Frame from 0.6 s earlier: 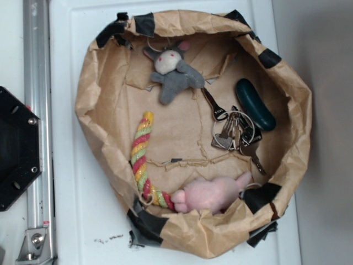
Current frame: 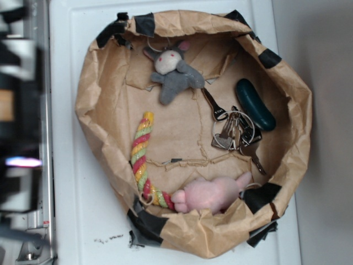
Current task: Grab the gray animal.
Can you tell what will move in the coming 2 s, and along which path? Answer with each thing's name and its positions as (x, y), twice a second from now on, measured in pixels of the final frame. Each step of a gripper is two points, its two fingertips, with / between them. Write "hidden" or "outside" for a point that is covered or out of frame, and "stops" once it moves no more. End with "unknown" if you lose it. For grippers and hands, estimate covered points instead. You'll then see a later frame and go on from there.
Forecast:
robot's right gripper: (25, 92)/(20, 185) (182, 76)/(150, 138) (184, 58)/(158, 105) (184, 57)/(158, 104) (200, 51)/(174, 87)

